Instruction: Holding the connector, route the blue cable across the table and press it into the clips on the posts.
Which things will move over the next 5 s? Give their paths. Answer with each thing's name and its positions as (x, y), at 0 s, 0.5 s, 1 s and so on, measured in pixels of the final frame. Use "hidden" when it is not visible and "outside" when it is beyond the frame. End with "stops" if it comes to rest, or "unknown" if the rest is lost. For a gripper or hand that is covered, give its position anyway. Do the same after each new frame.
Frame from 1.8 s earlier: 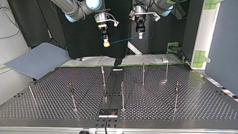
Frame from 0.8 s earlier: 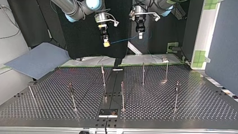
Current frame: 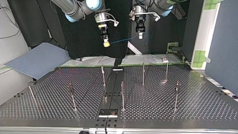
robot's left gripper: (140, 38) (140, 38) (140, 38) (140, 38) (140, 38) (140, 38) (141, 37) (141, 37) (141, 37) (142, 37) (148, 37)
robot's right gripper: (107, 44) (107, 44) (107, 44) (107, 44) (107, 44) (107, 44) (107, 43) (107, 40) (107, 40) (107, 40) (112, 46)

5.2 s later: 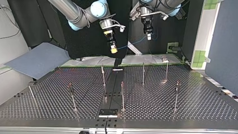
blue cable with connector: (145, 38) (148, 47) (153, 53) (157, 58) (161, 63) (165, 69) (167, 70) (168, 73) (167, 75) stops
robot's left gripper: (149, 39) (156, 46) (163, 52) (172, 57) (182, 68) (189, 78) (194, 82) (194, 89) (192, 96) (191, 96) (191, 90)
robot's right gripper: (114, 50) (118, 51) (122, 58) (127, 64) (133, 70) (139, 76) (142, 76) (142, 80) (138, 83) stops

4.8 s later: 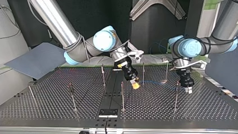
blue cable with connector: (166, 76) (166, 74) (165, 73) (164, 73) (164, 73) (164, 73) (164, 73) (164, 73) (164, 73) (163, 70) (162, 67)
robot's left gripper: (189, 92) (192, 85) (181, 75) (177, 70) (170, 73) (169, 84) (168, 92) (168, 91) (170, 89) (165, 80) (161, 71)
robot's right gripper: (137, 84) (136, 83) (136, 83) (135, 83) (133, 84) (133, 84) (133, 85) (132, 85) (132, 85) (132, 82) (126, 74)

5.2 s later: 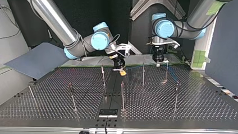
robot's left gripper: (158, 66) (152, 65) (153, 67) (152, 66) (152, 68) (154, 73) (157, 76) (156, 71) (153, 62) (144, 62) (133, 62)
robot's right gripper: (124, 71) (125, 66) (124, 67) (124, 67) (122, 68) (118, 70) (117, 71) stops

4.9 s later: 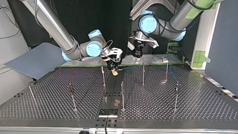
blue cable with connector: (161, 64) (160, 64) (160, 64) (160, 64) (160, 64) (158, 66) (156, 68) (155, 70) (154, 72) (153, 75) (151, 78)
robot's left gripper: (135, 62) (132, 65) (133, 74) (134, 73) (135, 73) (136, 74) (135, 77) (134, 80) (138, 87) (137, 92) (137, 96)
robot's right gripper: (116, 71) (114, 71) (114, 71) (114, 72) (114, 72) (111, 76) (106, 81) (105, 82) (105, 84) (101, 86) (95, 89)

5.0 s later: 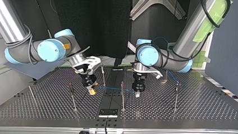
blue cable with connector: (151, 78) (150, 76) (148, 74) (147, 72) (145, 72) (144, 72) (144, 73) (144, 73) (144, 74) stops
robot's left gripper: (137, 96) (138, 92) (135, 82) (127, 79) (112, 73) (107, 77) (108, 90) (107, 92) (108, 92) (110, 91) (112, 81)
robot's right gripper: (95, 89) (91, 90) (90, 90) (88, 91) (86, 91) (83, 92) (83, 93) (82, 93) (82, 93) (83, 92) (87, 82)

